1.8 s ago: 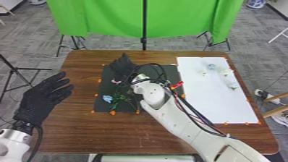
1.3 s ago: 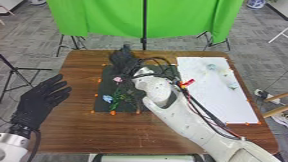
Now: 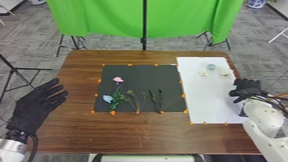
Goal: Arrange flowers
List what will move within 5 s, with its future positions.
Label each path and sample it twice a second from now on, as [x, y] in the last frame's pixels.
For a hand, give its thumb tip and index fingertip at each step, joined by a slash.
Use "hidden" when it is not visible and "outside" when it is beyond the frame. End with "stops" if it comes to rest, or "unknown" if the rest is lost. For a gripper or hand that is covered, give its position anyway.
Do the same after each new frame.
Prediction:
pale blue-white flower: [233, 85] [192, 77] [152, 70] [134, 79] [123, 85] [123, 89] [122, 92] stops
right hand: [231, 94]/[235, 84] [191, 84]/[193, 75] [152, 75]/[150, 67] [134, 82]/[131, 74] [124, 86]/[120, 78] [125, 86]/[120, 77] [126, 86]/[121, 75] [132, 77]/[129, 66] [195, 66]/[197, 54] [201, 81]/[203, 69] [198, 77]/[199, 68]

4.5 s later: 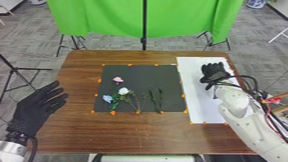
small cream flower: [203, 73] hidden hidden hidden hidden [166, 76] [146, 82] [135, 87] [136, 90] stops
right hand: [201, 81]/[203, 69] [198, 77]/[199, 68] [200, 76]/[199, 65] [201, 82]/[201, 71] [192, 80]/[192, 70] [169, 80]/[166, 71] [149, 85]/[146, 76] [138, 88]/[135, 79] [141, 85]/[137, 76] [162, 80]/[160, 69] [210, 77]/[214, 63]

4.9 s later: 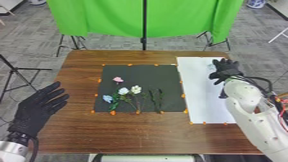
right hand: [210, 76]/[214, 62] [211, 77]/[215, 65] [213, 77]/[216, 67] [200, 79]/[201, 70] [177, 82]/[177, 72] [154, 85]/[152, 75] [154, 83]/[152, 74] [153, 82]/[152, 73] [167, 80]/[166, 69] [189, 76]/[190, 64] [212, 72]/[214, 59]

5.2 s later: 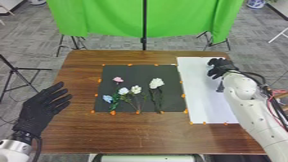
grey-teal flower: [212, 68] hidden [173, 91] [171, 95] [168, 98] stops
left hand: [46, 93]/[63, 83] [47, 93]/[63, 83] [47, 93]/[63, 83] [47, 94]/[63, 83] [47, 94]/[63, 84] [42, 92]/[56, 80] [39, 90]/[52, 77] [43, 89]/[56, 76] [47, 87]/[60, 74] [56, 73]/[69, 59] [72, 82]/[85, 70]
right hand: [209, 74]/[209, 63] [201, 76]/[203, 67] [174, 92]/[174, 84] [171, 97]/[171, 87] [166, 100]/[168, 88] [185, 91]/[187, 75] [202, 83]/[202, 64] [208, 81]/[203, 64] [214, 80]/[203, 64] [224, 72]/[211, 57] [220, 79]/[208, 65]

